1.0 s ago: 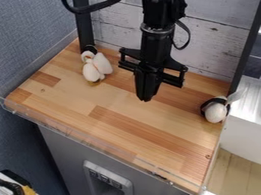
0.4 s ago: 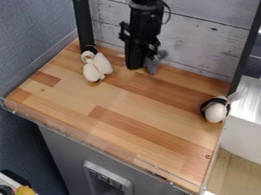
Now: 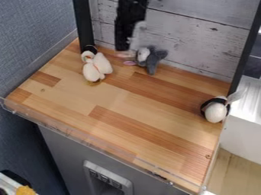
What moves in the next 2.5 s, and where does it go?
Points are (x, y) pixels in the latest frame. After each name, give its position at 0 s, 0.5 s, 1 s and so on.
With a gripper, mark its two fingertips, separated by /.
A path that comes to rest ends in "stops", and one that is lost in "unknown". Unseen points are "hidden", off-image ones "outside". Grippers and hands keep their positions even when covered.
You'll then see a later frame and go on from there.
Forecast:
white plush duck: (96, 66) (96, 66) (96, 66) (96, 65) (97, 62) (97, 59)
black robot gripper: (119, 46)/(123, 50) (98, 50)/(107, 58) (86, 57)/(99, 66) (92, 62)/(103, 72) (98, 63)/(106, 73) (101, 63)/(106, 69)

